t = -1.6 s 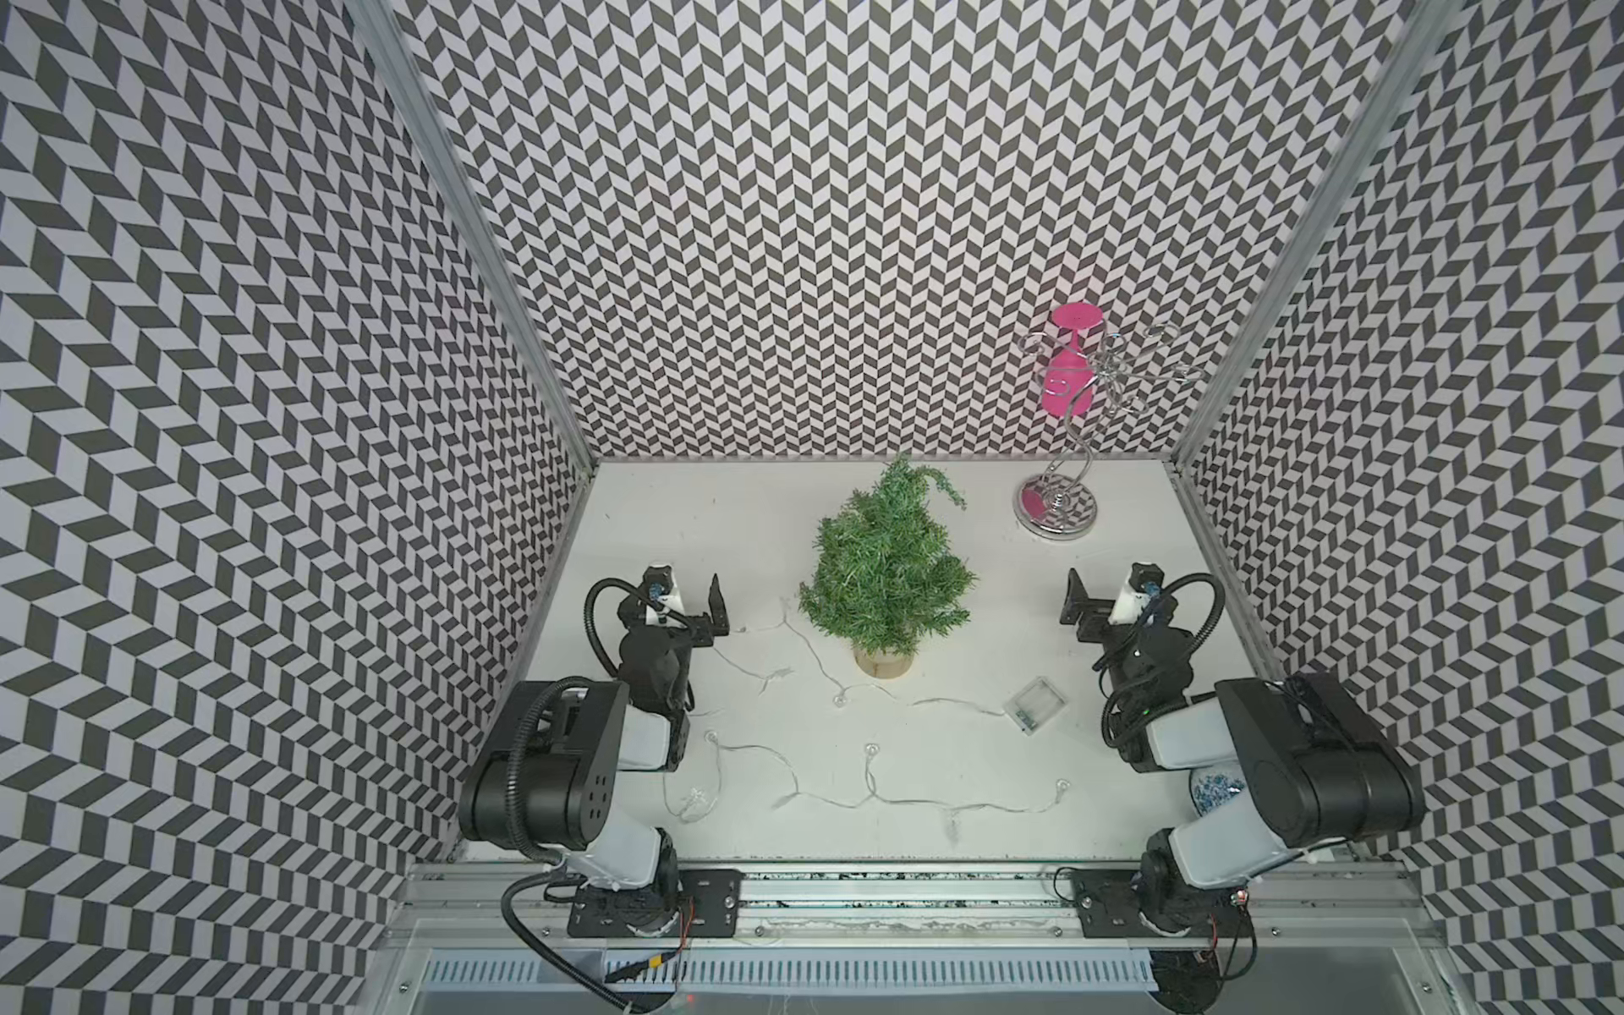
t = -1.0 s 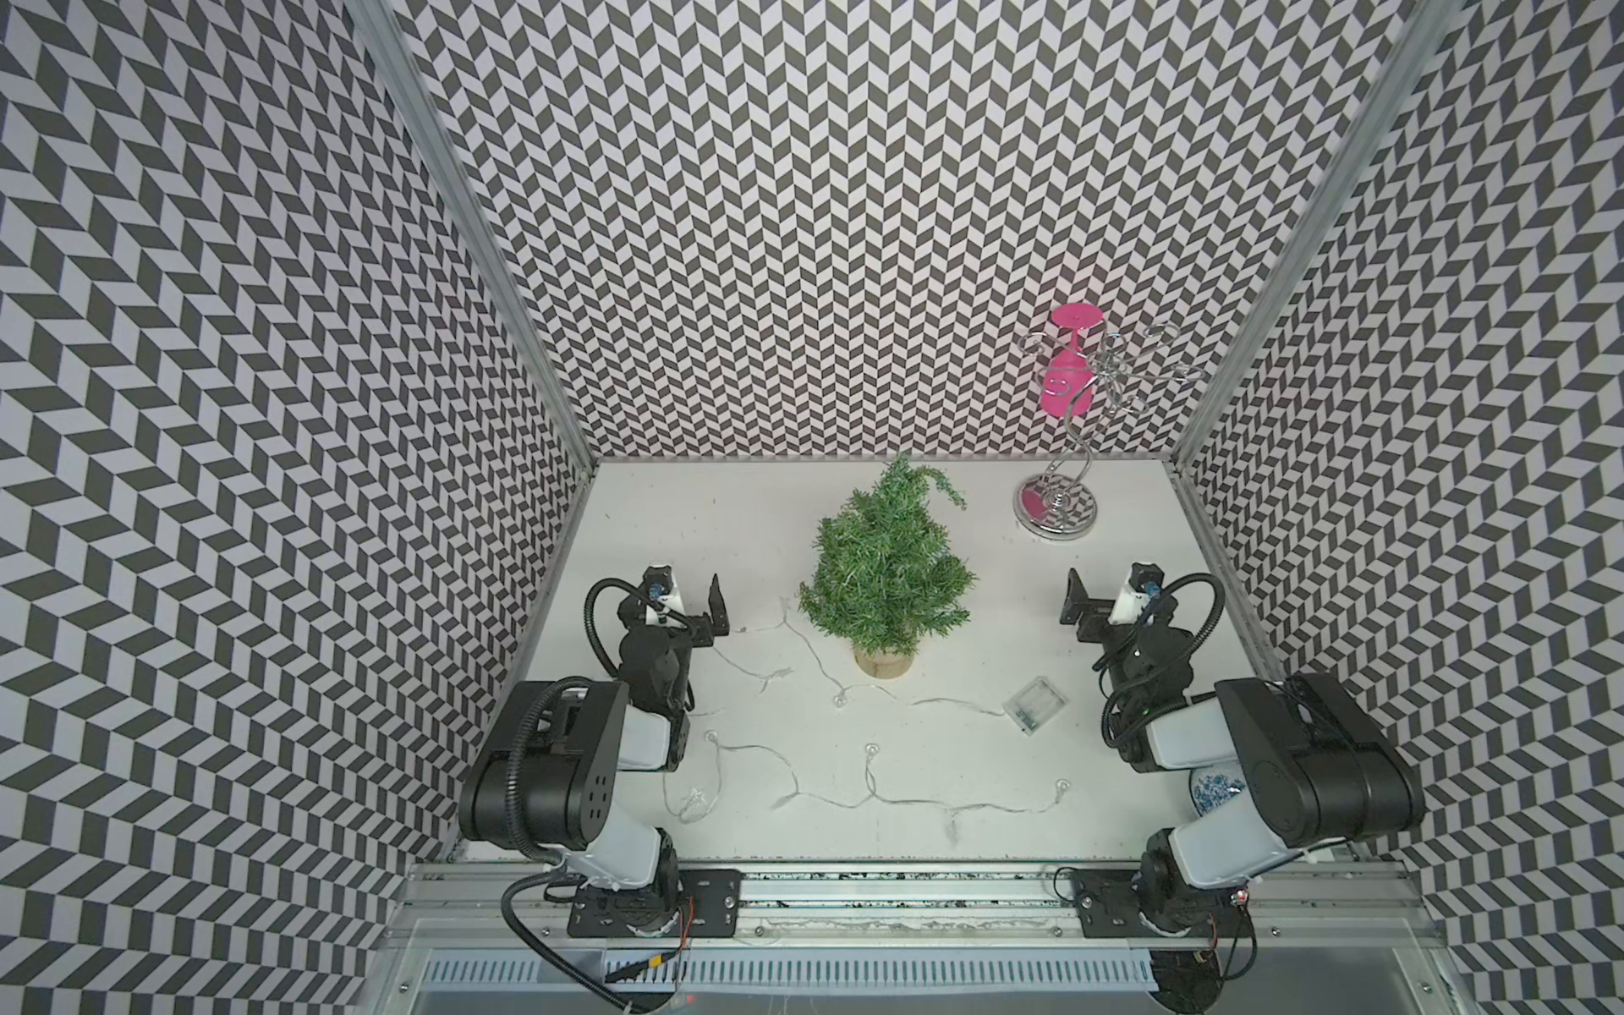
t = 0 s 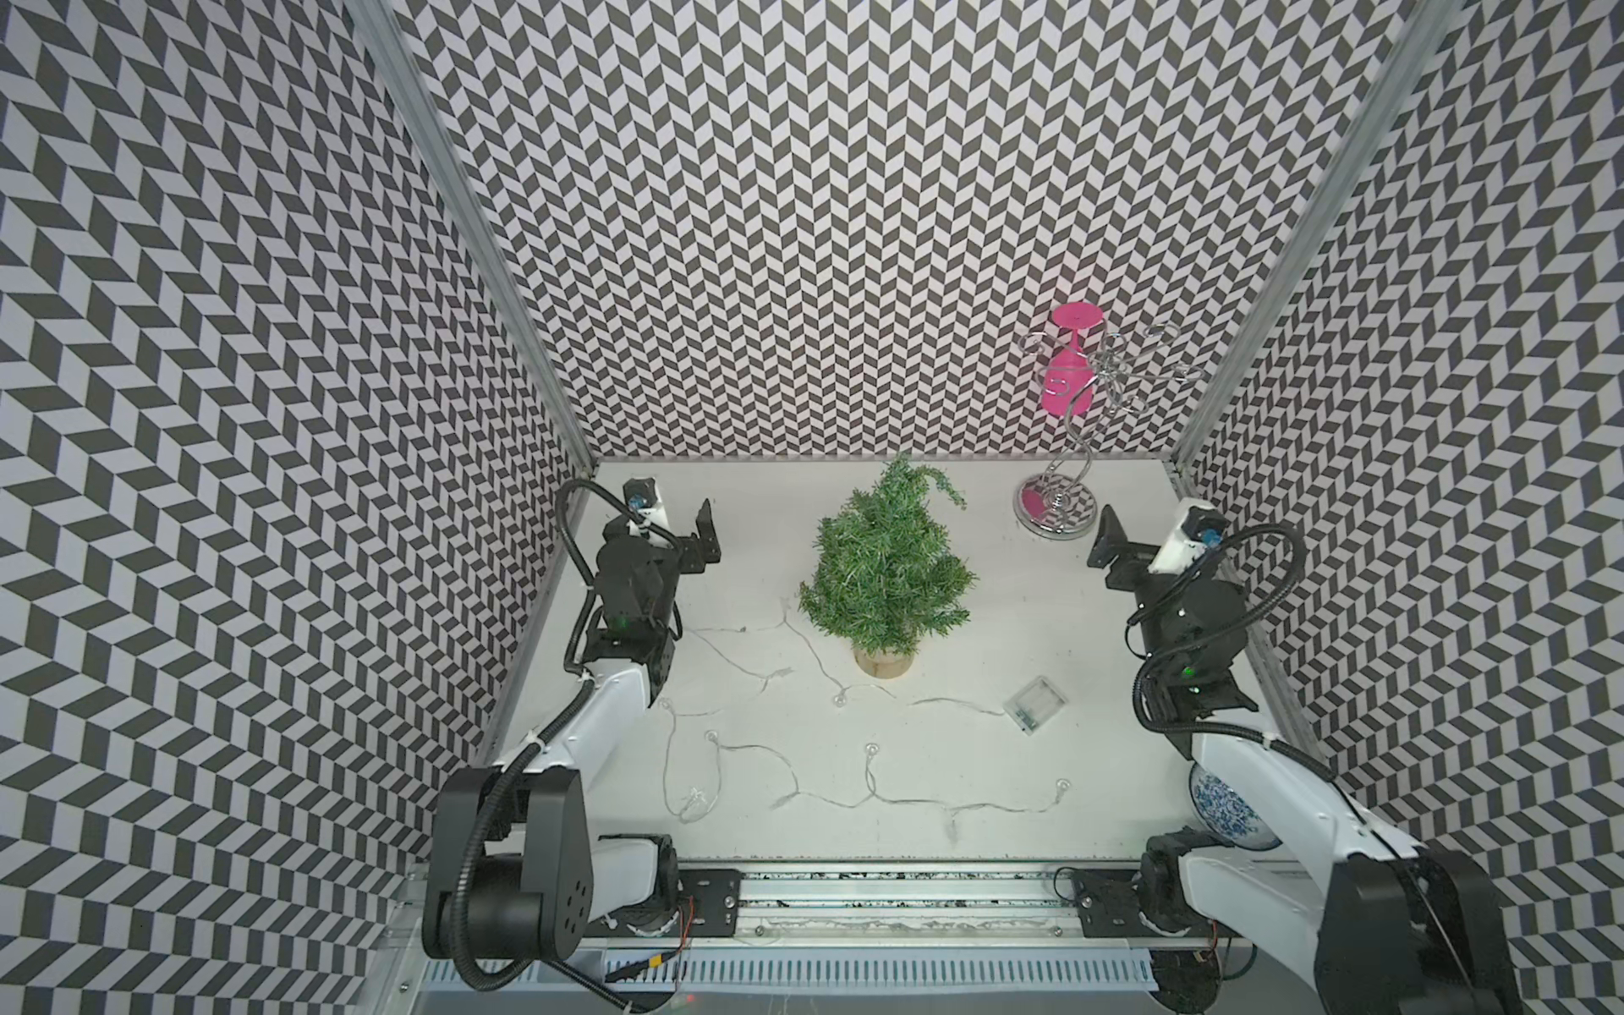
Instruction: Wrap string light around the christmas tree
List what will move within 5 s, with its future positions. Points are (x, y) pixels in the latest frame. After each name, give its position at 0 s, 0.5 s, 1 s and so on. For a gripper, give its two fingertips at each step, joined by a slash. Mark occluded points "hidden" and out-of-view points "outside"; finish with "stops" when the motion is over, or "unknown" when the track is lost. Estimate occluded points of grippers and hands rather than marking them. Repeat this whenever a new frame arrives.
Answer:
robot's left gripper: (644, 506)/(707, 504) (664, 548)/(717, 540) (722, 651)/(767, 641) (739, 697)/(778, 689) (750, 691)/(782, 689) (765, 677)/(781, 677) (769, 671)/(771, 671) (741, 648)/(766, 647) (763, 660)/(794, 669) (775, 650)/(795, 658) (776, 644)/(800, 654)
robot's right gripper: (1107, 507)/(1178, 516) (1072, 553)/(1132, 566) (1038, 605)/(1086, 621) (1024, 623)/(1069, 637) (1026, 619)/(1071, 631) (1027, 619)/(1074, 630) (1033, 613)/(1082, 623) stops

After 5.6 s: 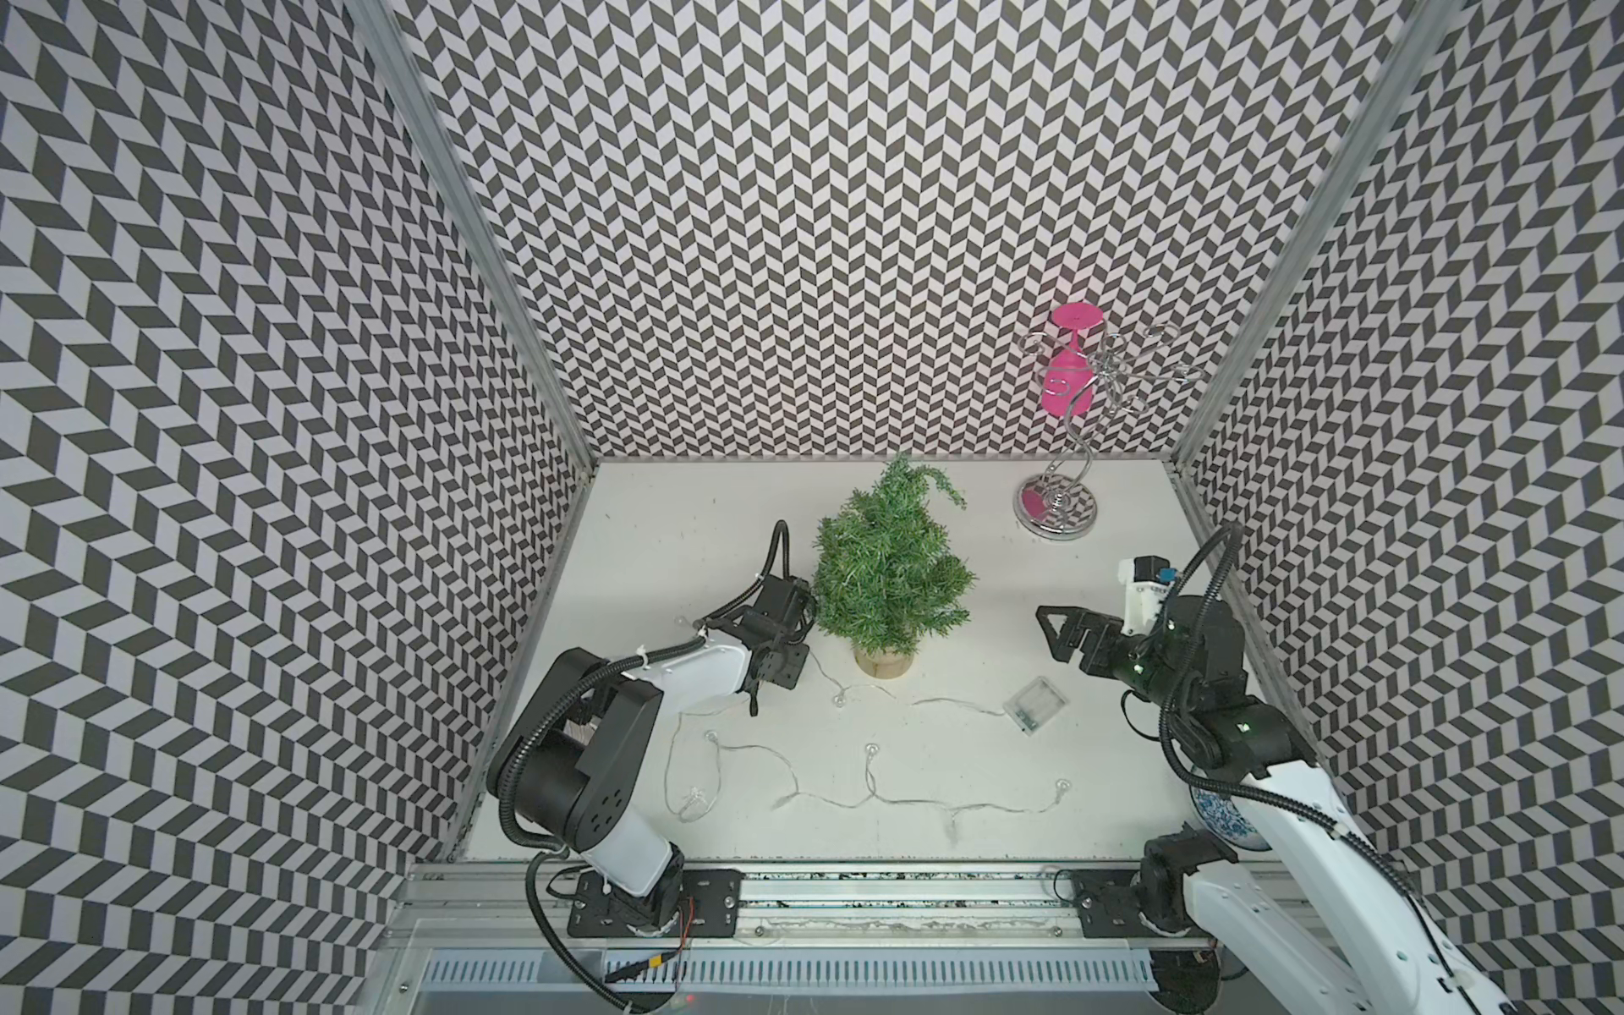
robot's left gripper: (770, 651)/(790, 659) (769, 652)/(789, 661) (770, 647)/(796, 661) (774, 661)/(786, 669) (772, 659)/(774, 661) (754, 611)/(757, 612) (718, 584)/(720, 585) (679, 541)/(682, 542) (661, 533)/(664, 534) stops
robot's right gripper: (1038, 611)/(1089, 619) (1040, 610)/(1091, 618) (1039, 611)/(1091, 619) (1039, 610)/(1091, 619) (1042, 603)/(1095, 611) (1052, 592)/(1107, 588) (1061, 658)/(1096, 606) (896, 739)/(909, 657) (808, 821)/(816, 754) (759, 780)/(771, 742) (752, 747)/(764, 717)

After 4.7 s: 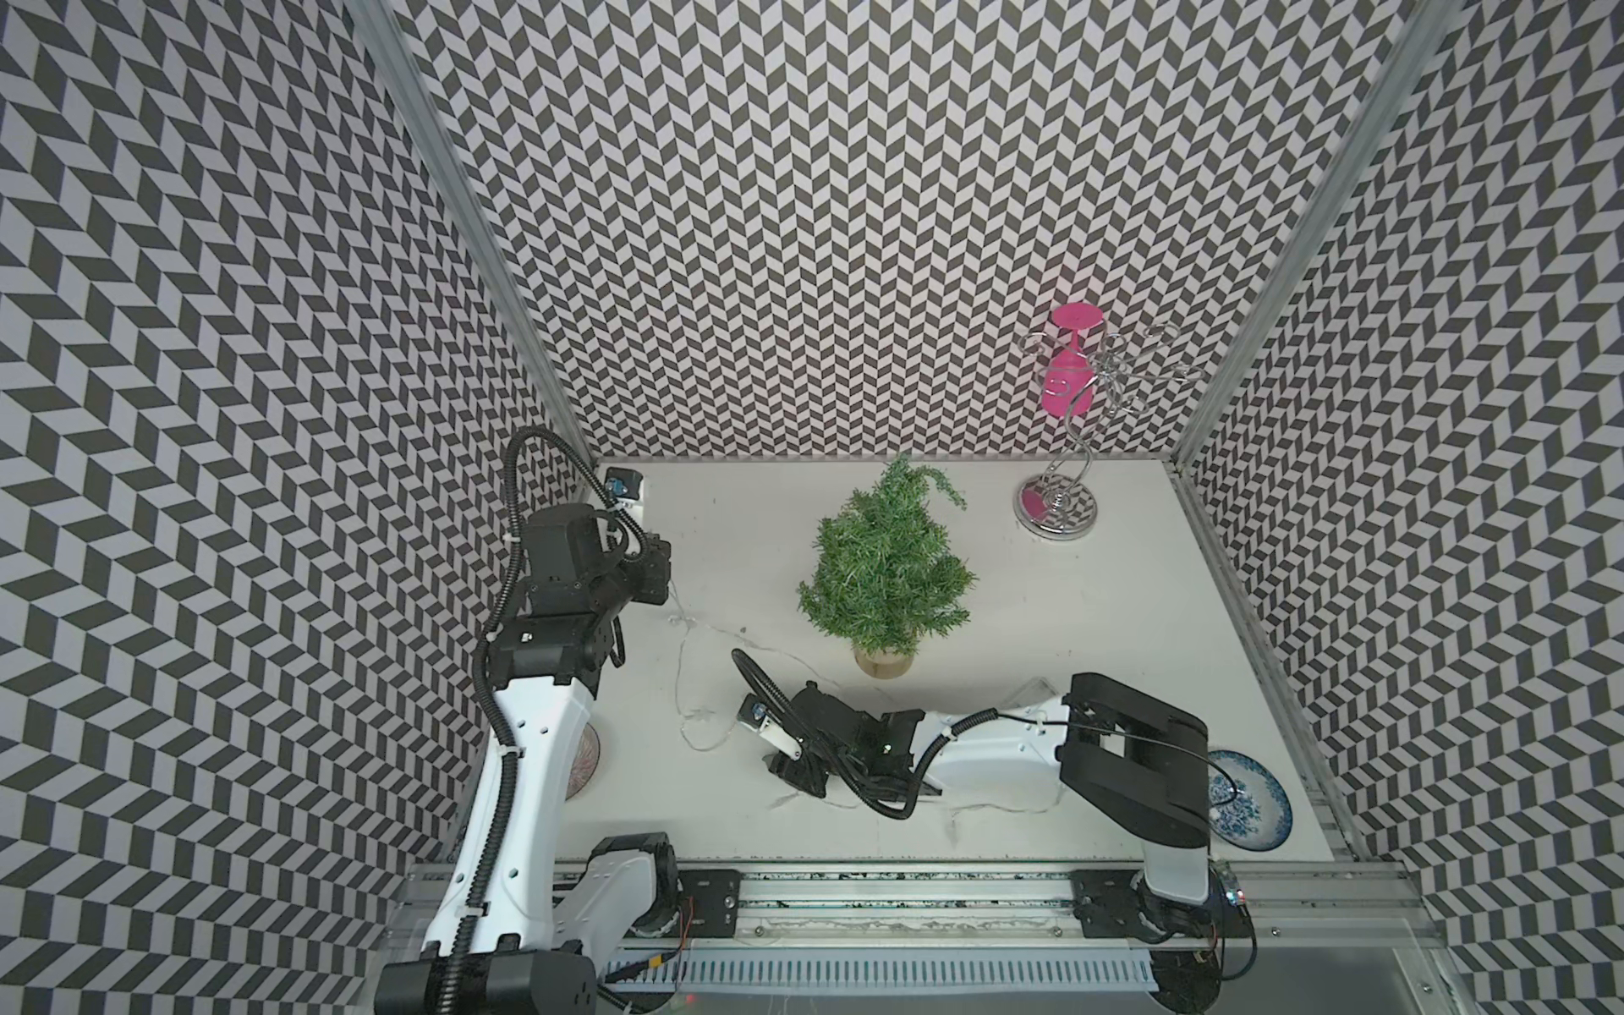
clear string light with battery box: (863, 718) (863, 718) (863, 718) (866, 699) (885, 661) (914, 626) (937, 596) (1021, 555) (1031, 509) (1044, 475) (1018, 476)
robot's left gripper: (655, 538)/(658, 538) (659, 540)/(661, 540) (661, 541)/(664, 541) (662, 527)/(664, 528) (675, 495)/(677, 496) (702, 479)/(704, 480) (734, 465)/(735, 466) (895, 438)/(896, 439) (938, 369)/(940, 371) (912, 311)/(914, 313) (857, 305)/(859, 307)
robot's right gripper: (763, 757)/(777, 724) (748, 749)/(759, 723) (756, 734)/(758, 730) (771, 686)/(771, 686) (918, 579)/(919, 578) (1021, 522)/(1022, 522) (1110, 474)/(1111, 473) (1203, 379)/(1204, 378) (1189, 282)/(1190, 282) (1221, 213)/(1222, 212) (1185, 211)/(1186, 210)

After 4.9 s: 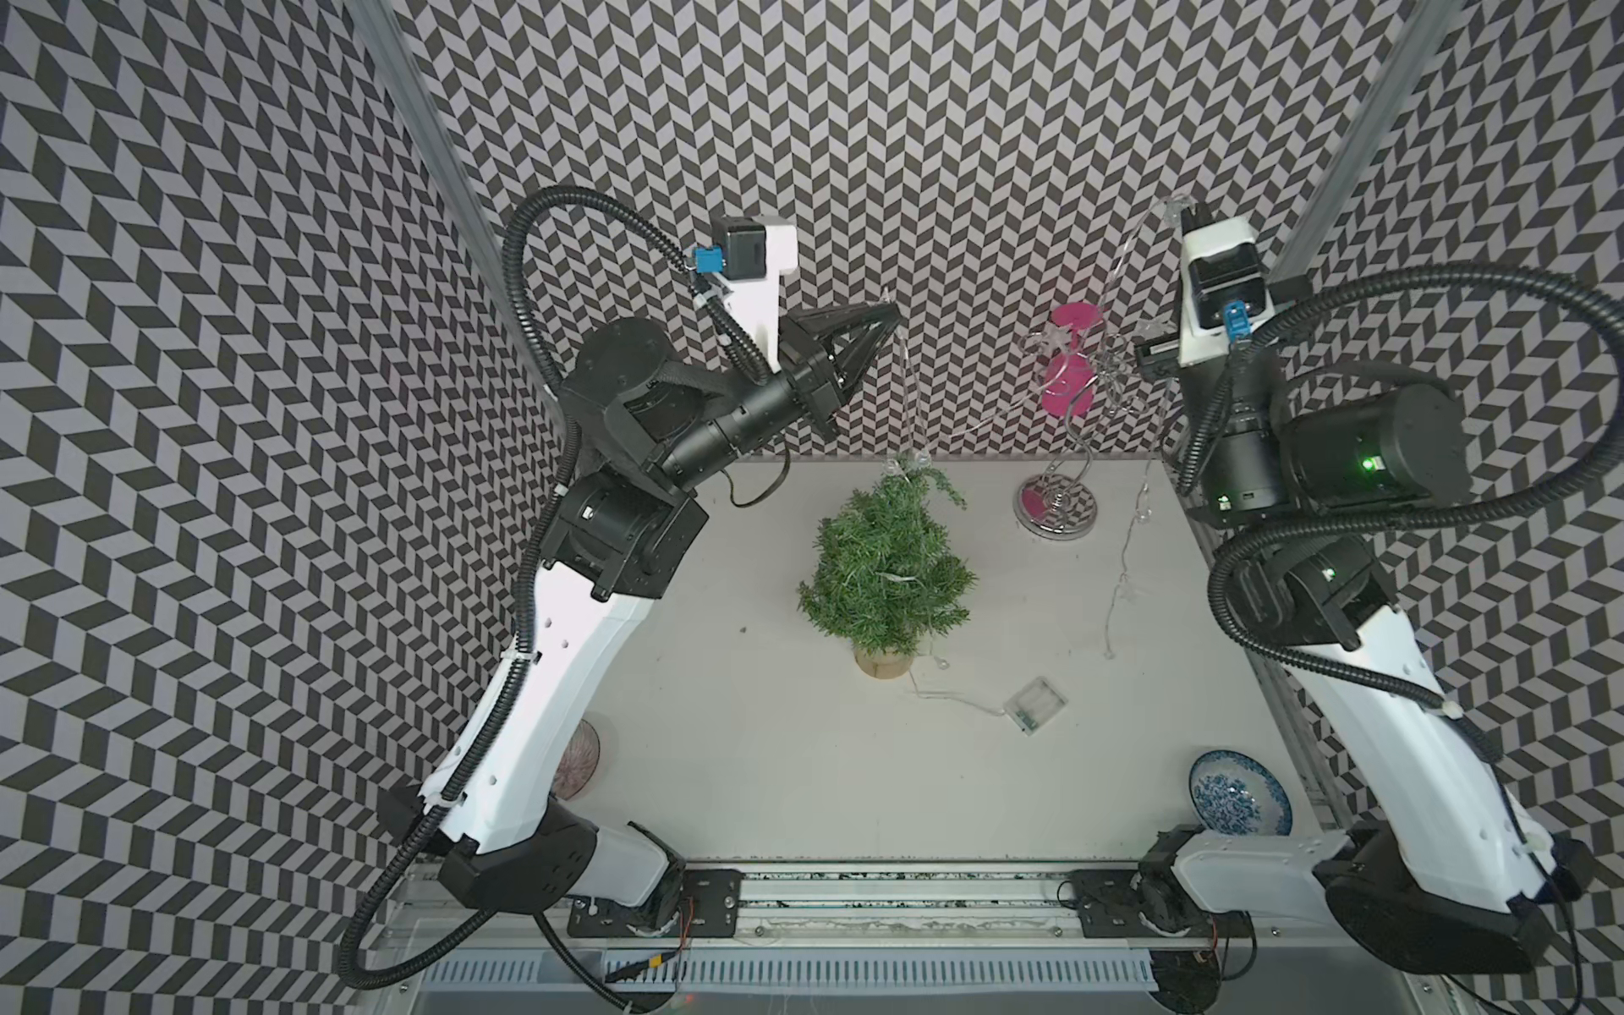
clear string light with battery box: (1028, 477) (992, 475) (987, 478) (974, 478) (957, 485) (952, 492) (942, 498) (928, 505) (909, 516) (891, 530) (893, 540)
robot's left gripper: (890, 308)/(893, 310) (794, 304)/(796, 305) (789, 327)/(791, 328) (762, 323)/(764, 324) (745, 349)/(747, 351) (722, 359)/(724, 361) (707, 373)/(710, 374) (700, 379)/(702, 379) (669, 401)/(671, 402) (670, 421)/(672, 421) (682, 431)/(684, 431)
robot's right gripper: (1194, 210)/(1195, 210) (1185, 209)/(1186, 208) (1177, 211)/(1178, 211) (1151, 214)/(1153, 214) (1138, 224)/(1138, 224) (1133, 225)/(1134, 225) (1117, 237)/(1118, 236) (1095, 243)/(1095, 243) (1053, 234)/(1054, 234) (996, 253)/(997, 252) (985, 275)/(986, 275)

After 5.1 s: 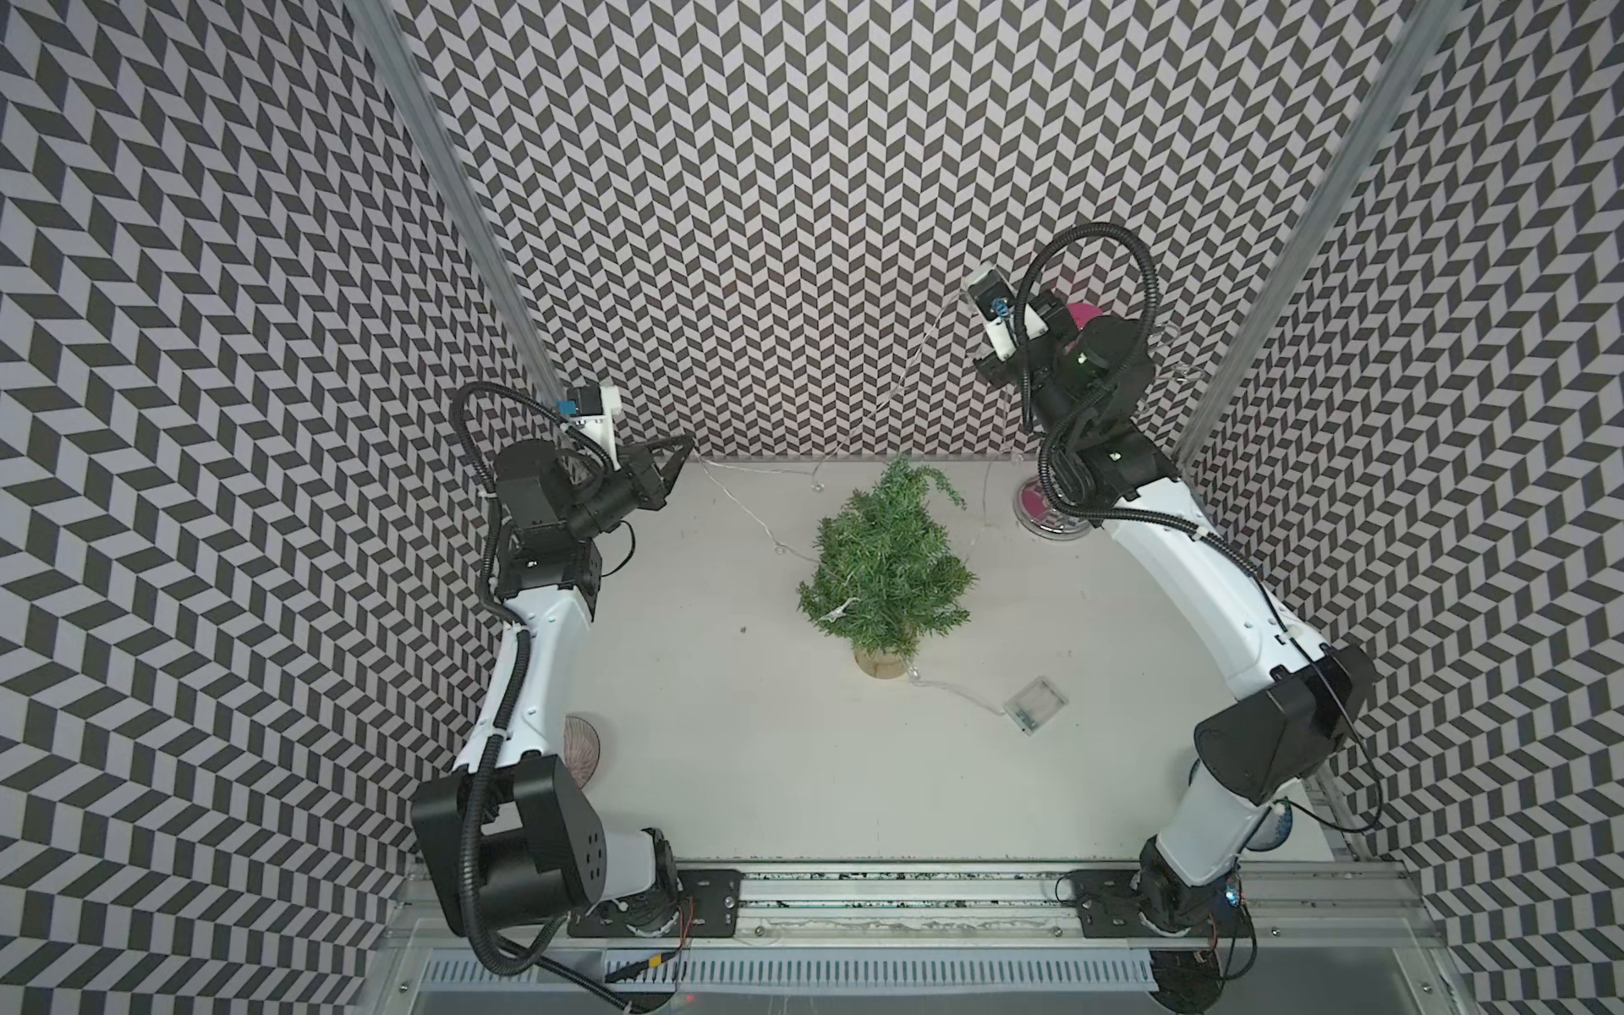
clear string light with battery box: (896, 543) (934, 546) (979, 535) (1010, 532) (1020, 528) (1023, 528) (1027, 528) stops
robot's left gripper: (692, 440)/(693, 440) (766, 454)/(767, 454) (824, 463)/(829, 463) (814, 444)/(836, 446) (787, 470)/(825, 497) (945, 633)/(982, 694) (1051, 592)/(1100, 645) (1069, 565)/(1115, 602) (1092, 536)/(1129, 564) (1128, 548)/(1135, 554) (1150, 570)/(1152, 572)
robot's right gripper: (987, 281)/(988, 281) (1022, 292)/(1022, 291) (1118, 276)/(1119, 276) (1171, 272)/(1172, 272) (1193, 282)/(1193, 282) (1180, 288)/(1181, 288) (1202, 291)/(1203, 291) (1215, 290)/(1216, 289) stops

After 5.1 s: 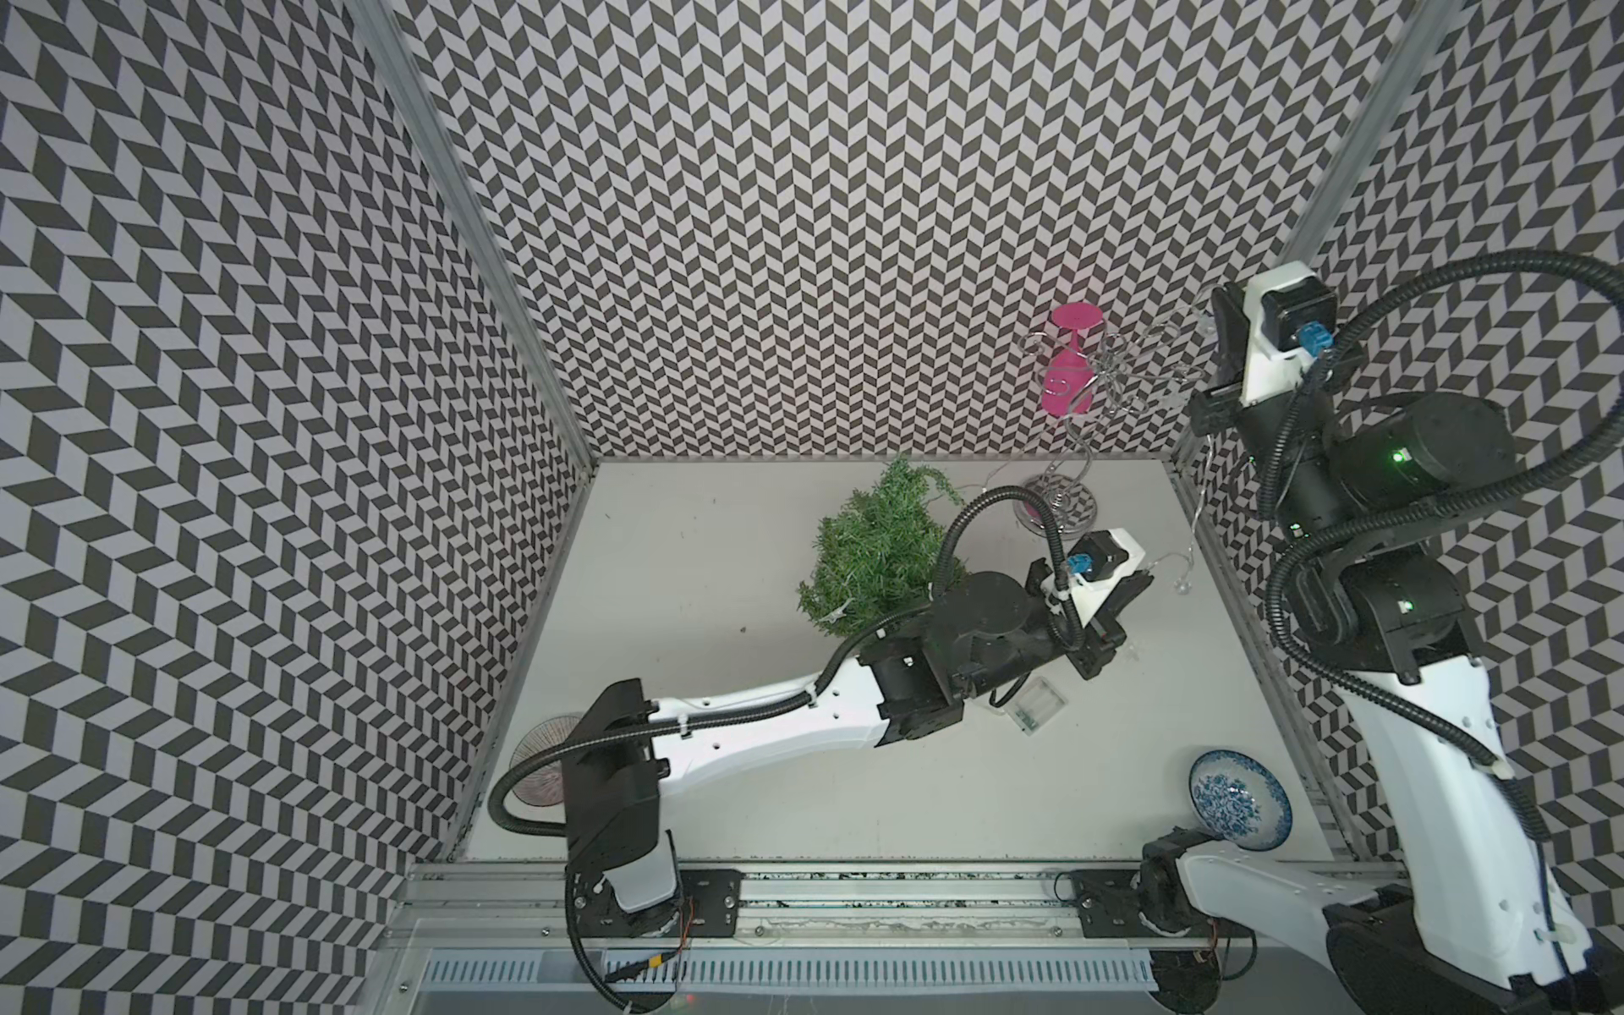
clear string light with battery box: (1040, 533) (1005, 544) (972, 554) (946, 538) (901, 539) (848, 541) (831, 524) (831, 520) (838, 524) (860, 541) (888, 543)
robot's left gripper: (1150, 577)/(1152, 579) (993, 560)/(996, 563) (869, 497)/(872, 499) (770, 437)/(774, 439) (719, 396)/(722, 397) (656, 350)/(660, 352) (649, 295)/(651, 295) (657, 288)/(660, 289) (681, 294)/(684, 295) (735, 263)/(738, 264) (819, 274)/(820, 276)
robot's right gripper: (1222, 289)/(1223, 289) (1215, 314)/(1216, 314) (1146, 402)/(1146, 402) (1163, 421)/(1164, 420) (1058, 476)/(1058, 476) (883, 552)/(884, 551) (818, 493)/(818, 492) (807, 451)/(811, 447) (794, 463)/(815, 439) (934, 344)/(965, 320) (975, 382)/(996, 362)

